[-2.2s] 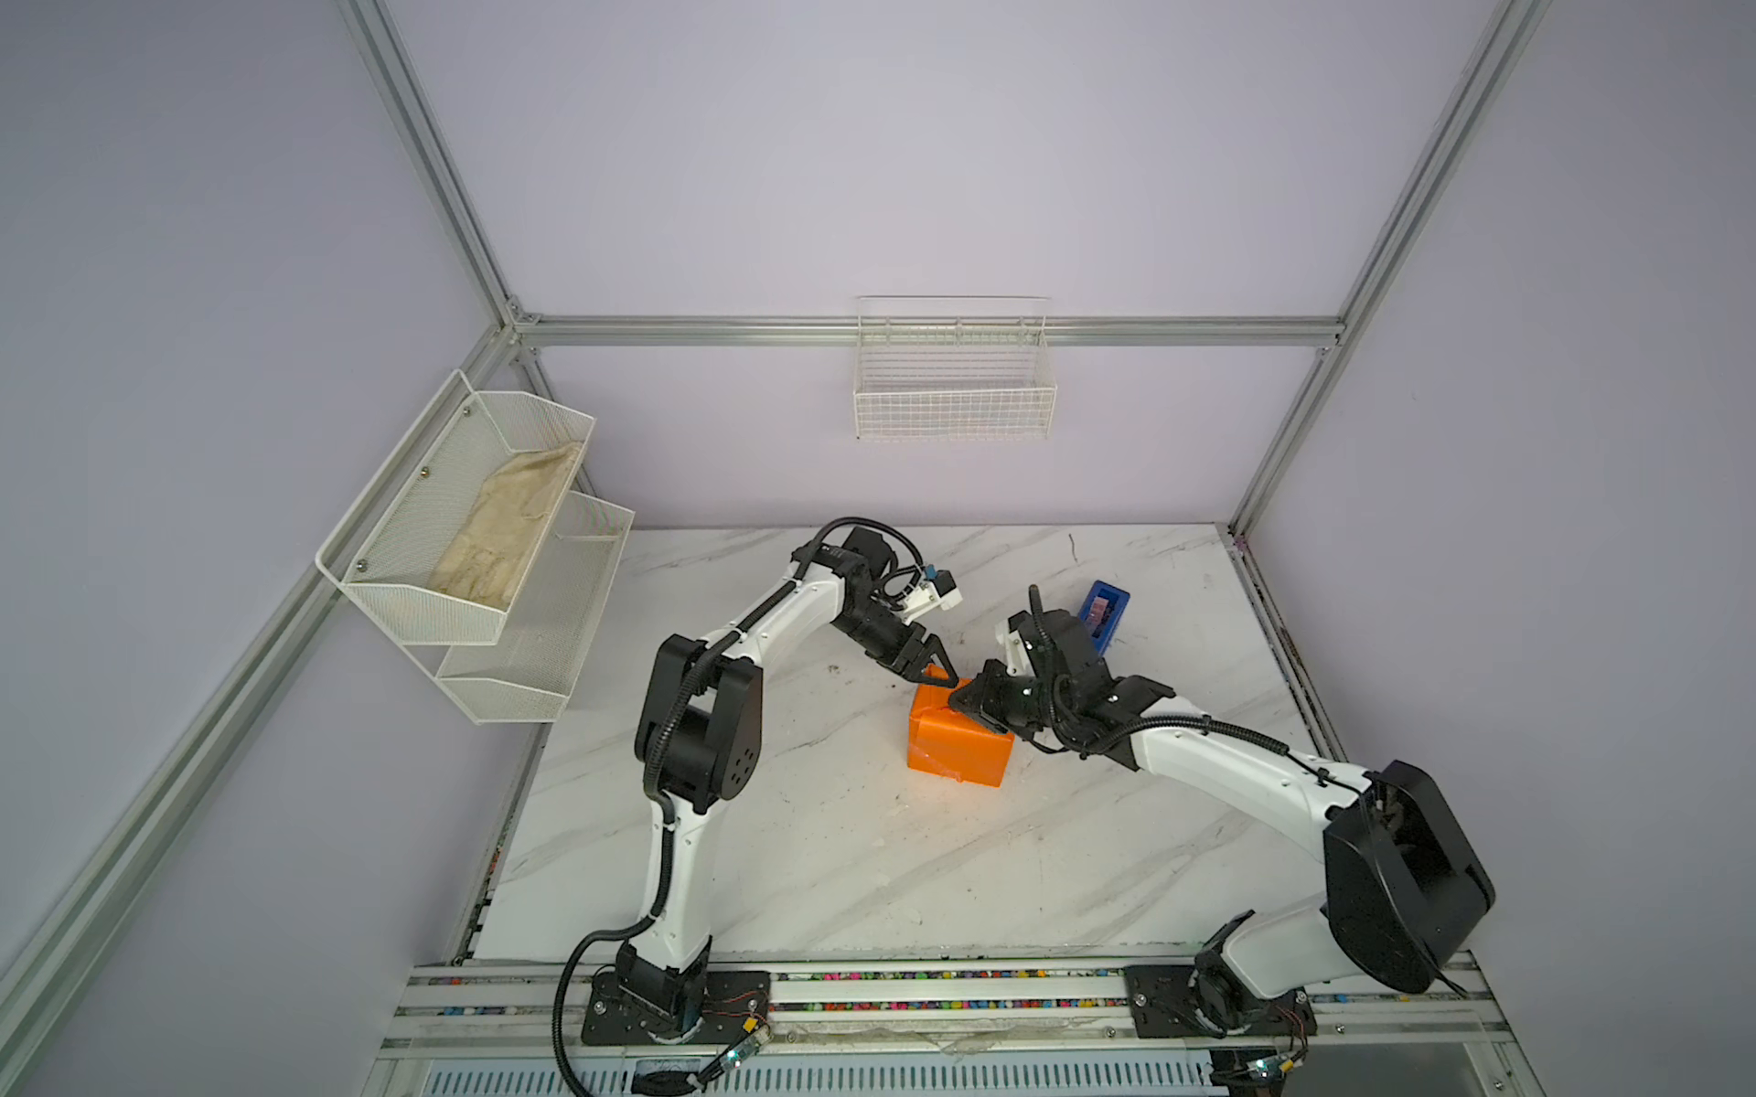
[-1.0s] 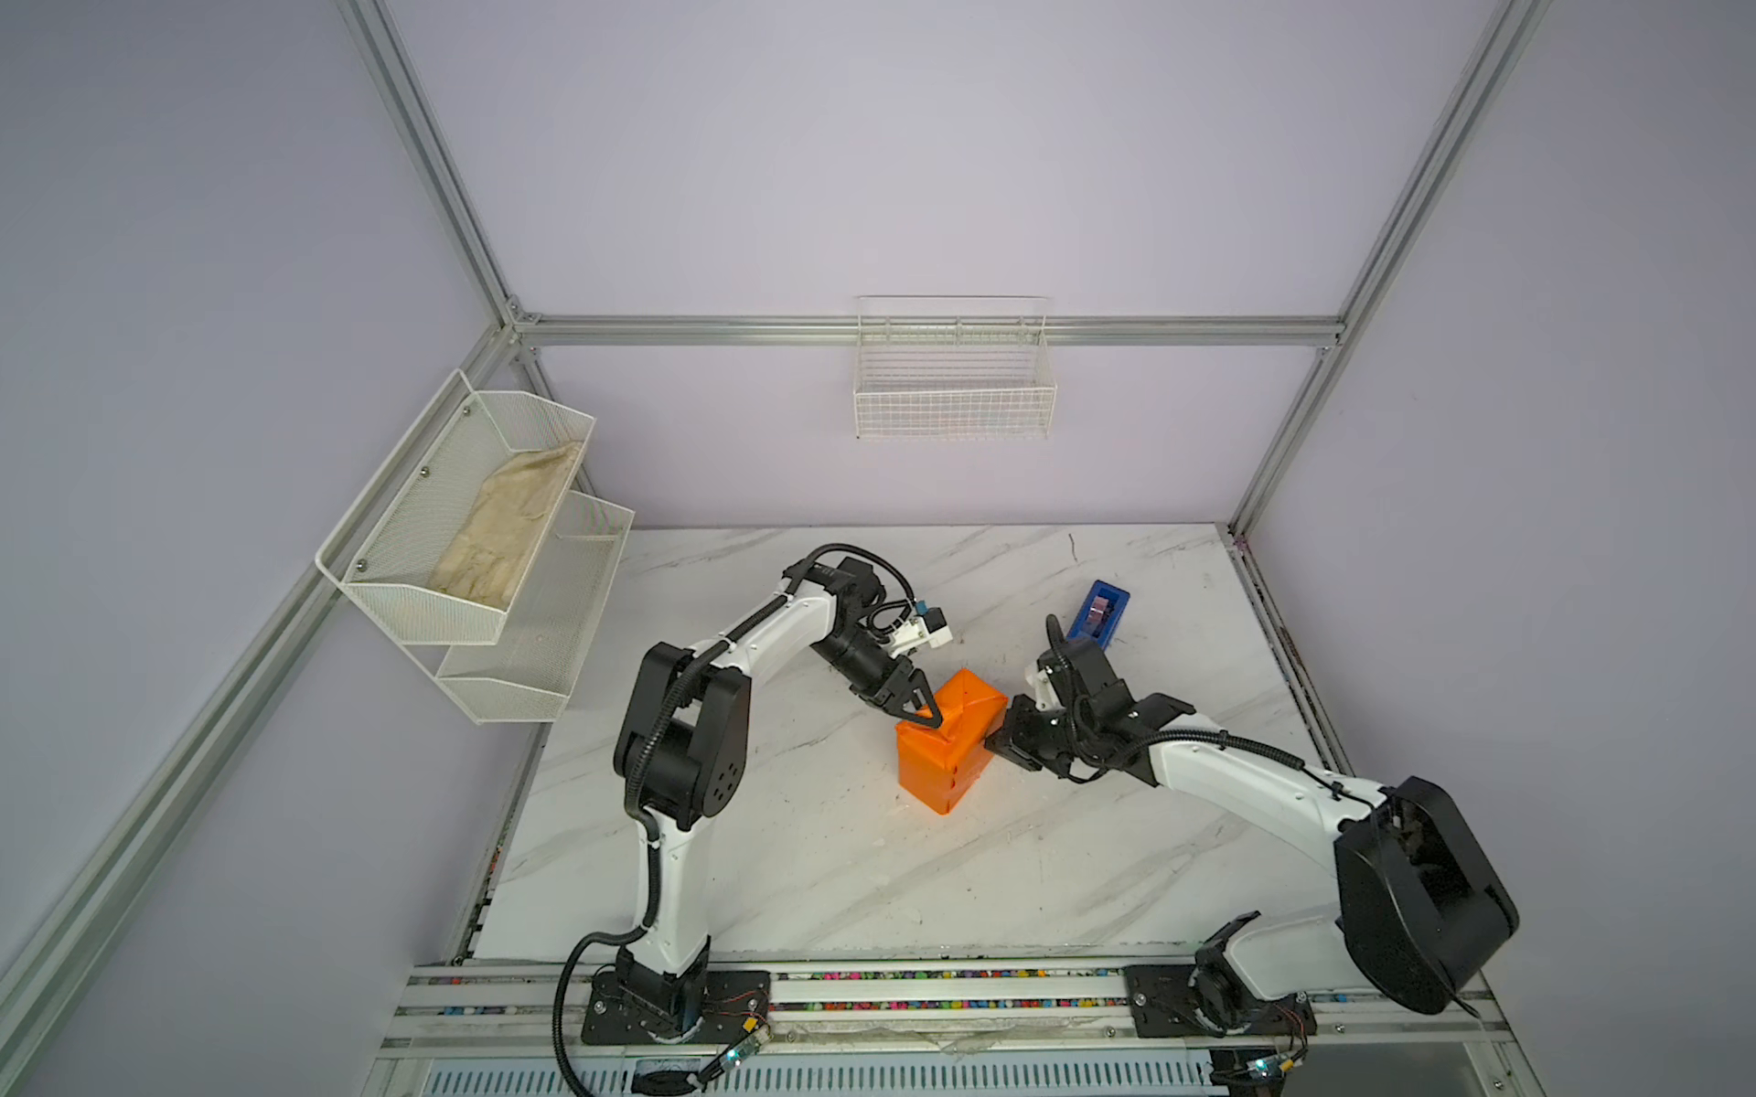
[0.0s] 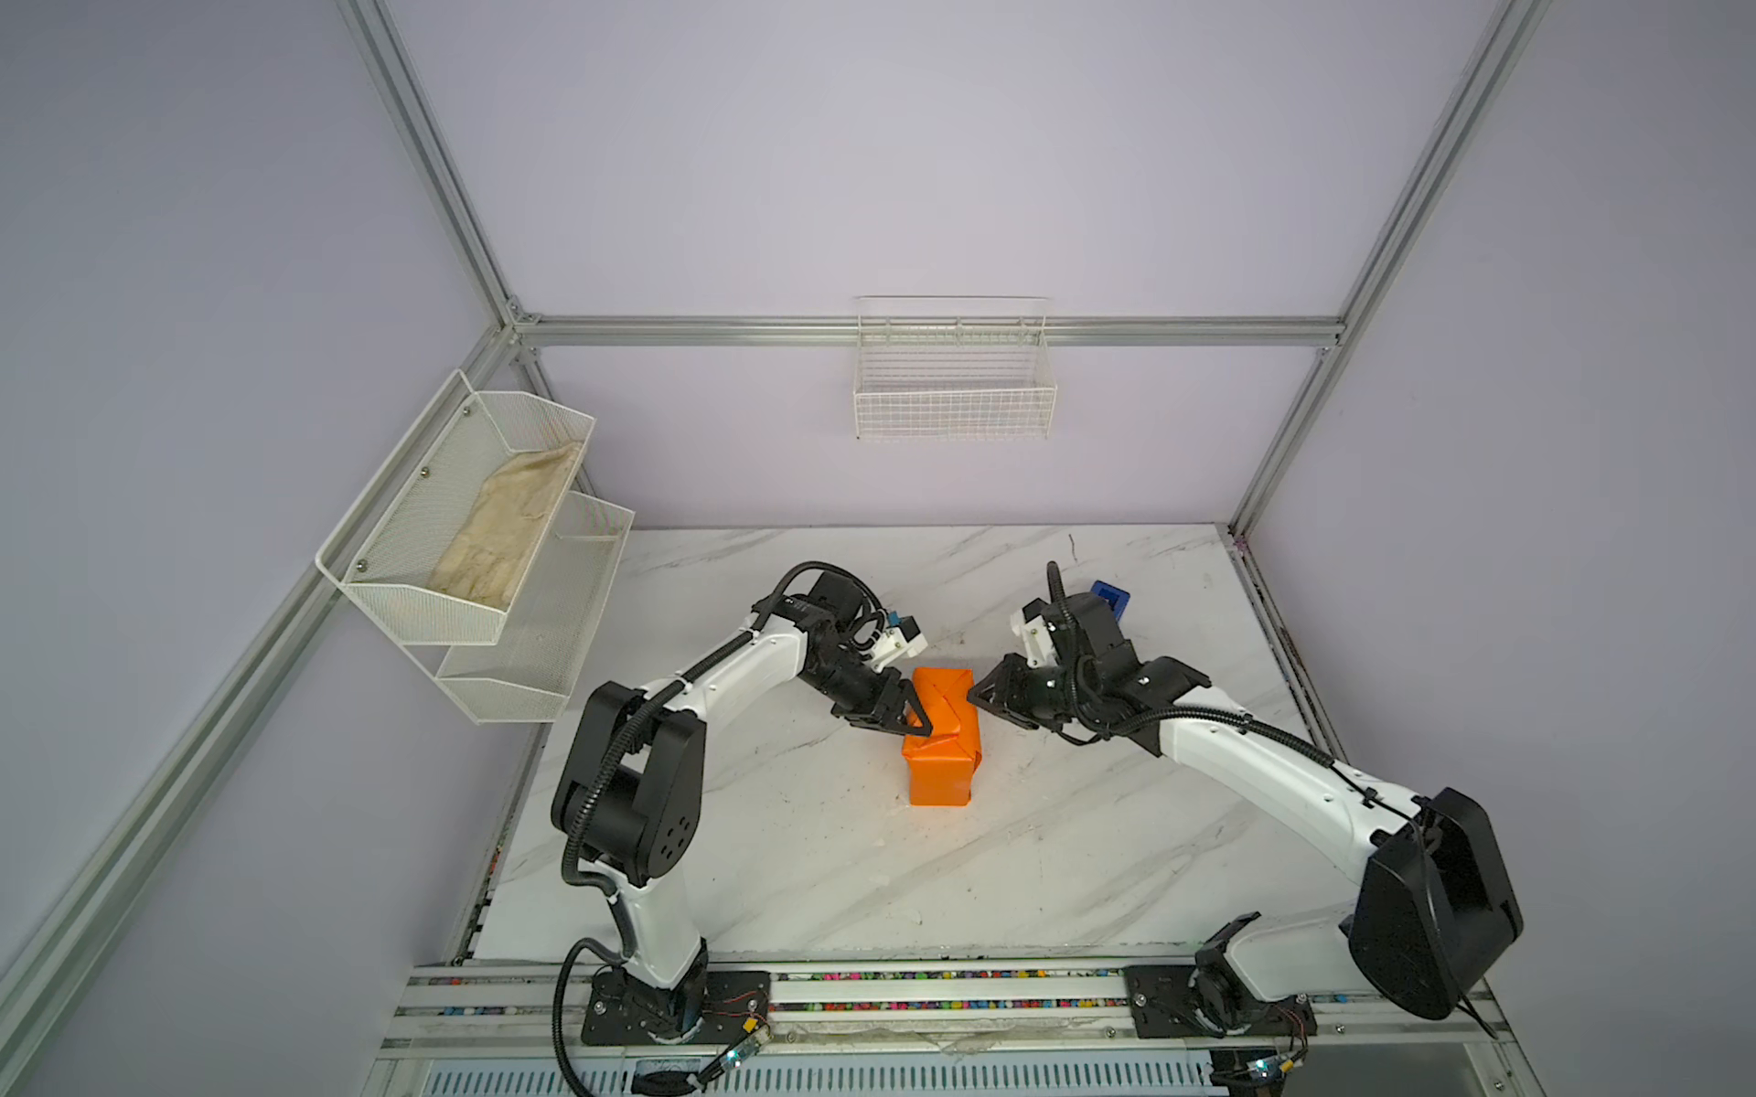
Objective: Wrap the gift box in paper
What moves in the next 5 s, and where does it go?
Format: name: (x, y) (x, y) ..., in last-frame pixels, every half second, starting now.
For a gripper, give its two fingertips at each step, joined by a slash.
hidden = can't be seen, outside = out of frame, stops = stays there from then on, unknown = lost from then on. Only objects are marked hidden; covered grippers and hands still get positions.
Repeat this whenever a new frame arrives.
robot's left gripper: (912, 728)/(931, 729) (913, 726)/(932, 727) (916, 720)/(936, 719) (918, 717)/(937, 715) (916, 713)/(937, 711) (908, 730)/(944, 735) (908, 727)/(946, 732) (909, 735)/(947, 742) (912, 735)/(951, 740) (904, 722)/(942, 726) (910, 689)/(944, 687)

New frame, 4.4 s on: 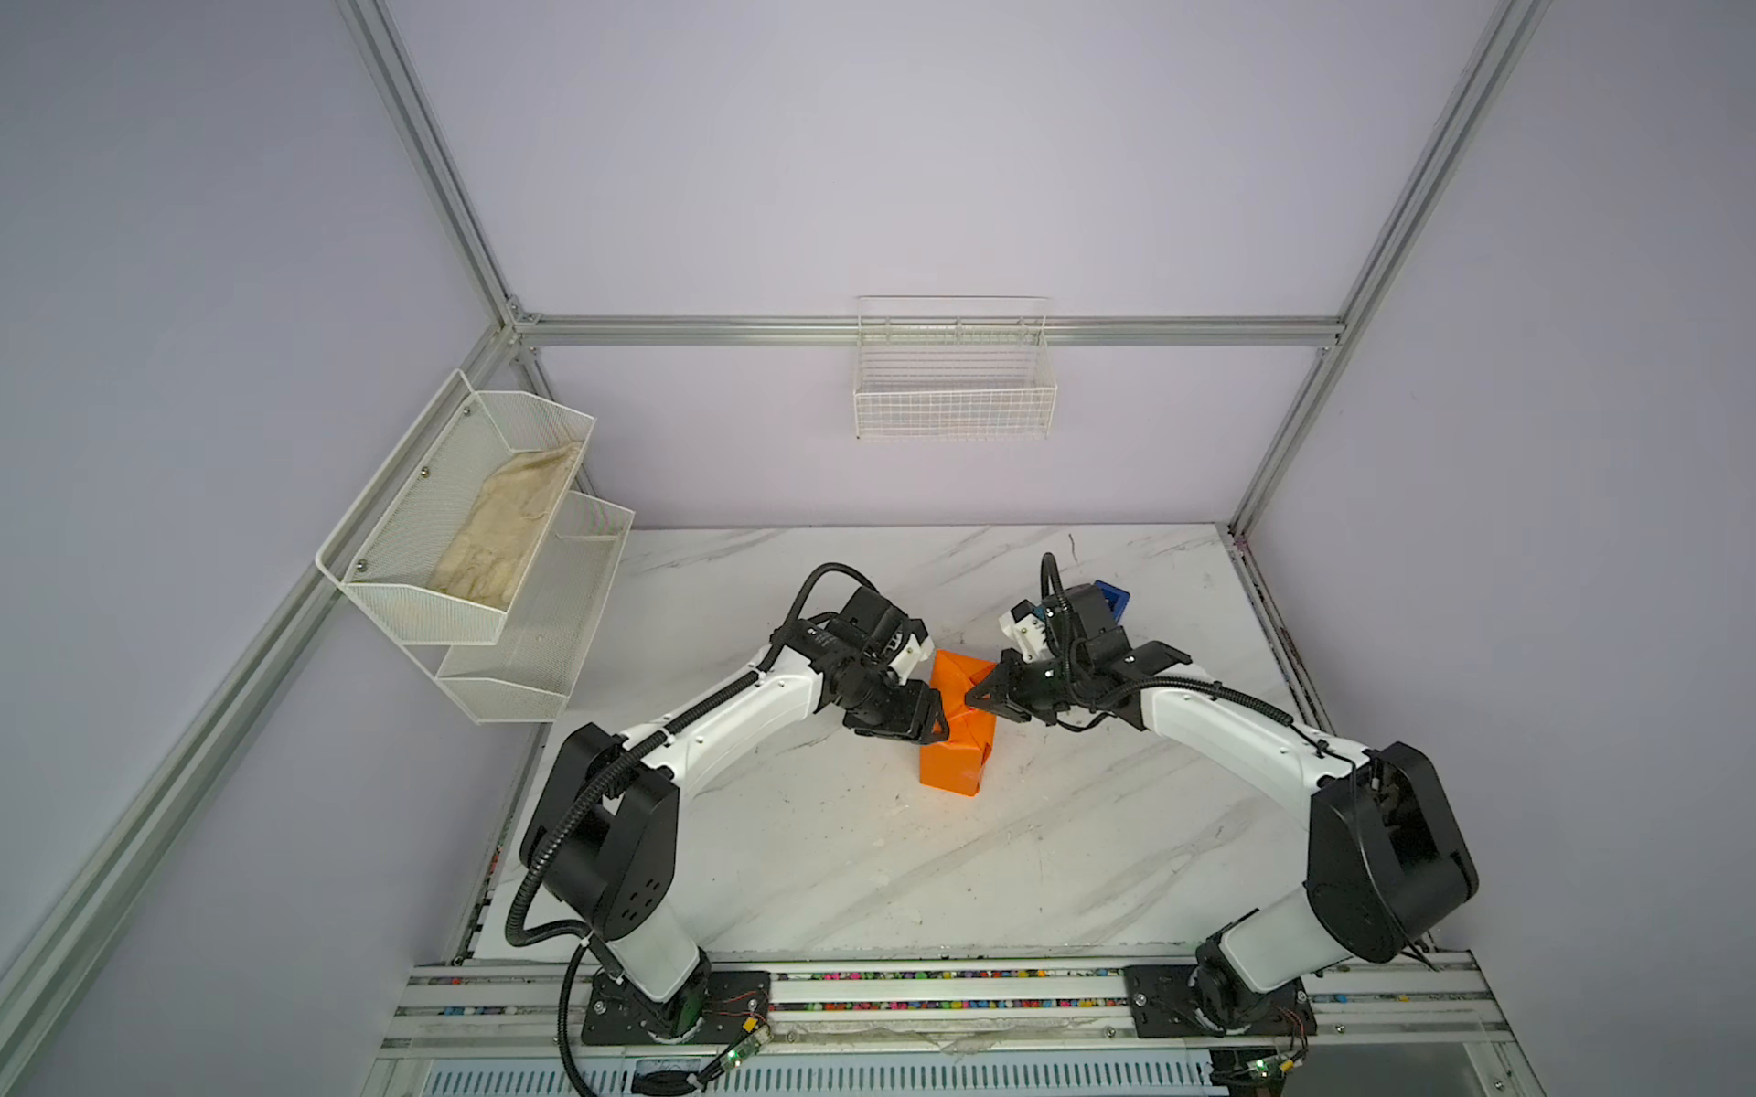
robot's left gripper: (908, 728)/(946, 733) (910, 689)/(943, 687) (911, 687)/(945, 685) (920, 675)/(955, 672) (924, 690)/(958, 686) (924, 693)/(959, 689) (936, 701)/(971, 698) (943, 706)/(968, 704) (952, 706)/(966, 705) (912, 702)/(929, 701) (912, 702)/(928, 702)
robot's right gripper: (970, 699)/(971, 699) (971, 700)/(972, 700) (973, 699)/(974, 700) (973, 699)/(973, 700) (981, 701)/(982, 701) (986, 706)/(987, 707) (986, 707)/(987, 707) (1002, 691)/(1026, 704) (986, 716)/(1002, 727) (947, 709)/(962, 721) (1045, 641)/(1062, 656)

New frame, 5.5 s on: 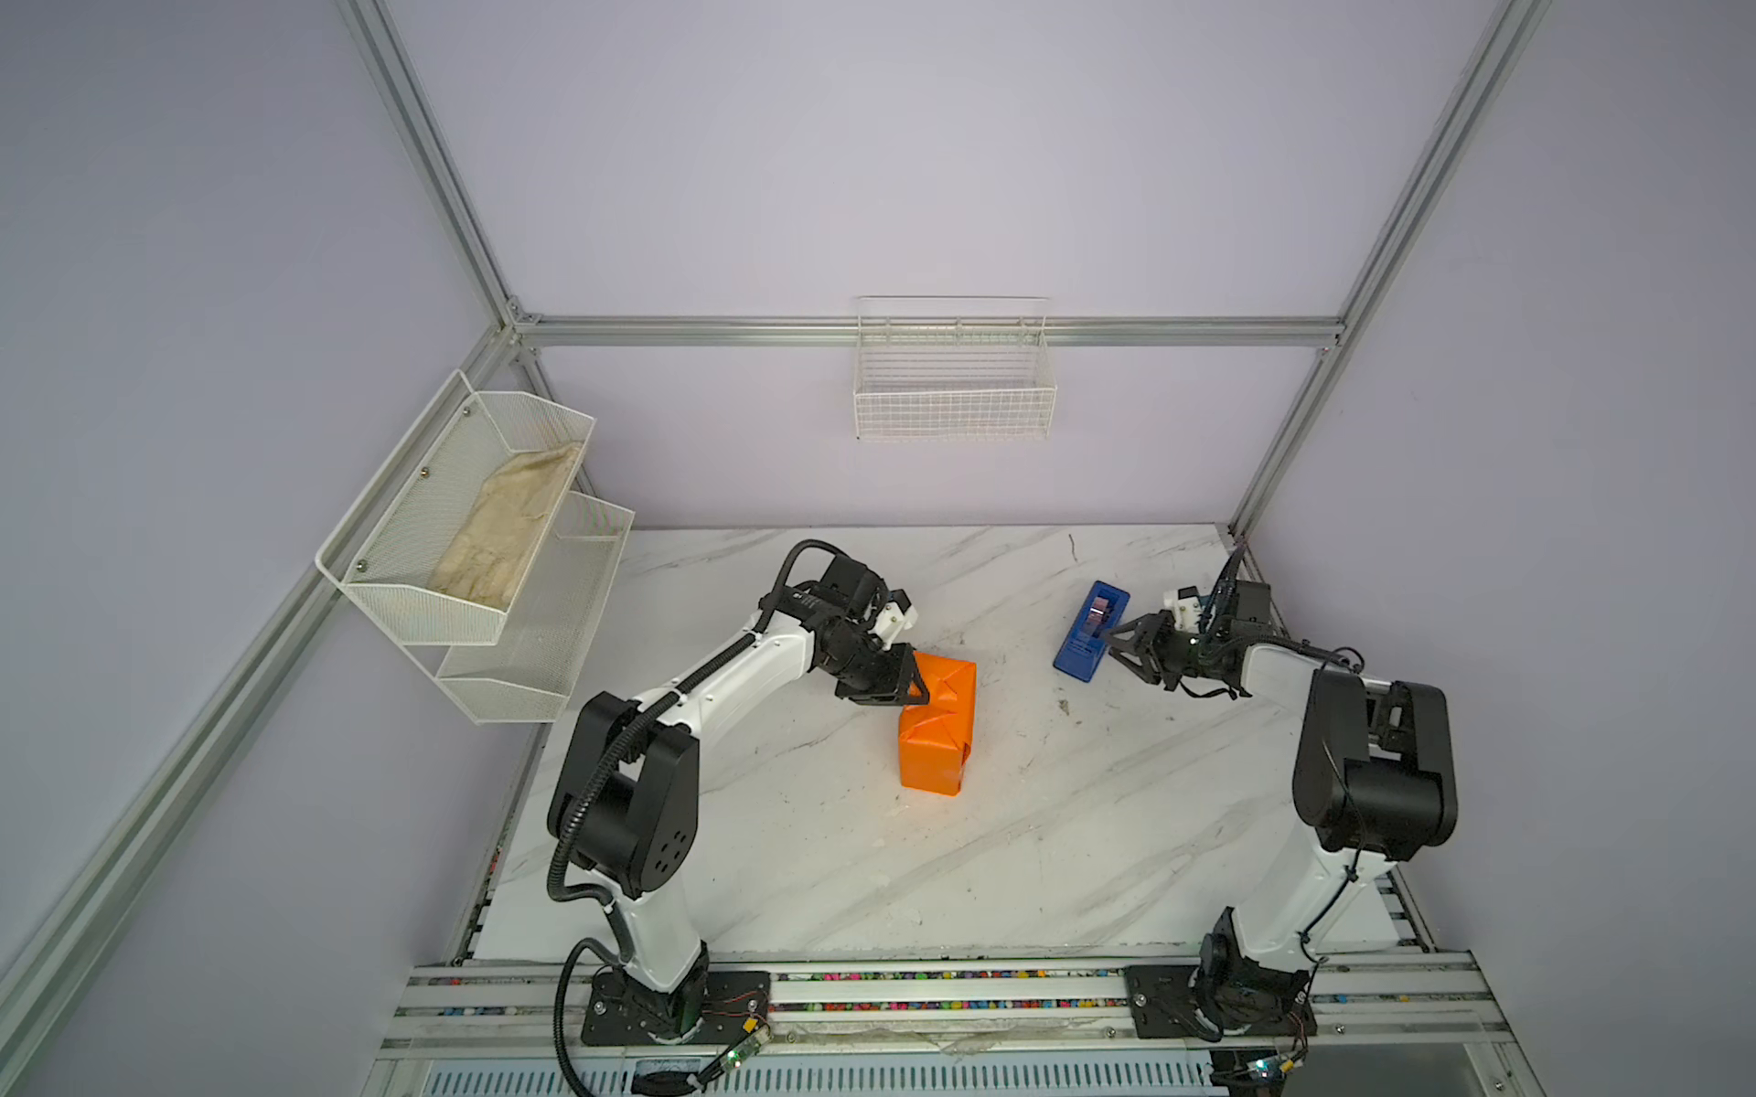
robot's right gripper: (1103, 633)/(1110, 648) (1081, 631)/(1083, 636) (1078, 624)/(1078, 624) (1064, 662)/(1064, 663) (1075, 700)/(1076, 701) (1065, 679)/(1065, 679) (972, 687)/(973, 687) (964, 719)/(964, 719) (967, 732)/(968, 732) stops

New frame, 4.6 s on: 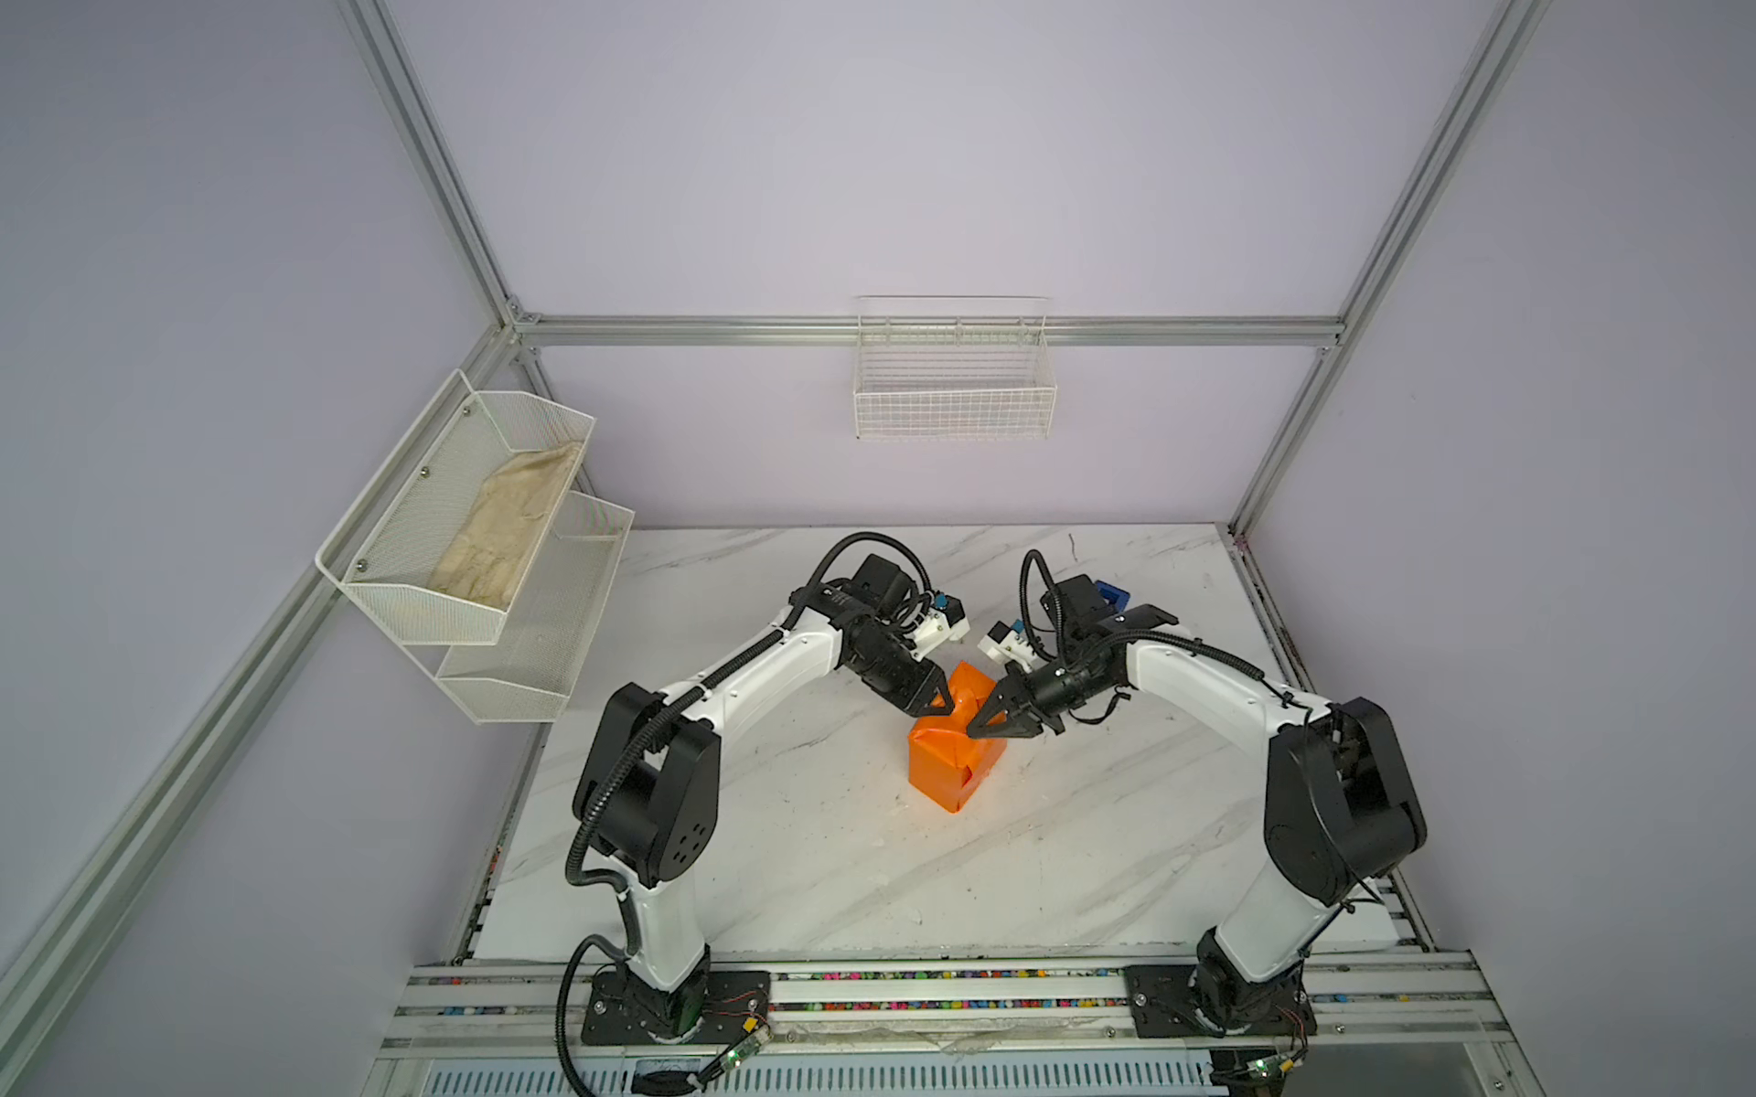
robot's right gripper: (968, 734)/(969, 734) (968, 734)/(969, 734) (968, 734)/(969, 734) (969, 733)/(971, 734) (993, 738)/(1006, 744) (969, 709)/(970, 709) (983, 743)/(983, 743) (985, 735)/(986, 736) (987, 764)/(988, 765) (985, 742)/(986, 742) (969, 748)/(969, 748)

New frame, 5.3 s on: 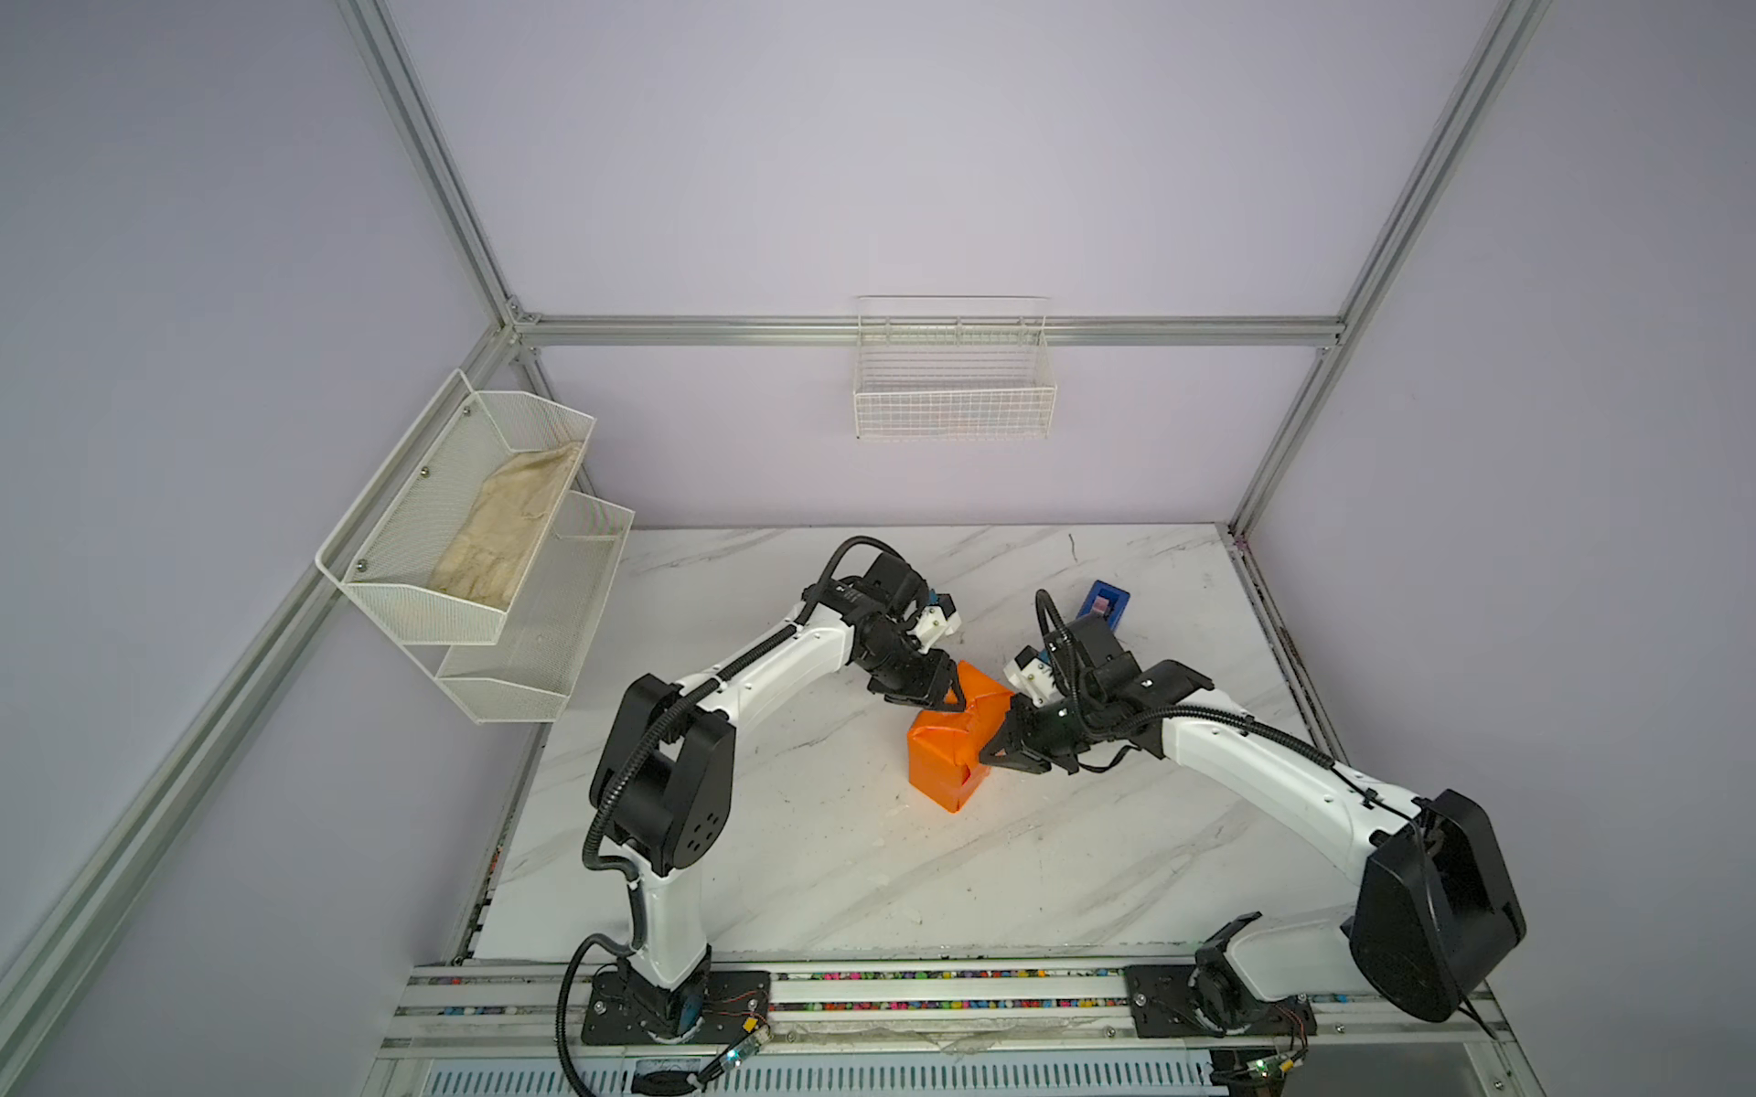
orange wrapped gift box: (958, 735) (941, 739) (925, 743) (925, 743) (922, 741) (904, 699) (893, 684) stops
robot's left gripper: (937, 704)/(961, 708) (881, 689)/(907, 690) (844, 751)/(871, 749) (851, 722)/(882, 714) (872, 743)/(896, 735) (862, 706)/(886, 698) (805, 672)/(848, 663) (682, 686)/(751, 676) (670, 671)/(738, 666) stops
robot's right gripper: (981, 759)/(982, 759) (993, 744)/(994, 744) (1006, 734)/(1006, 734) (976, 739)/(1001, 758) (951, 726)/(970, 742) (927, 677)/(944, 692) (951, 633)/(988, 659) (1117, 609)/(1178, 630) (1133, 626)/(1196, 641) stops

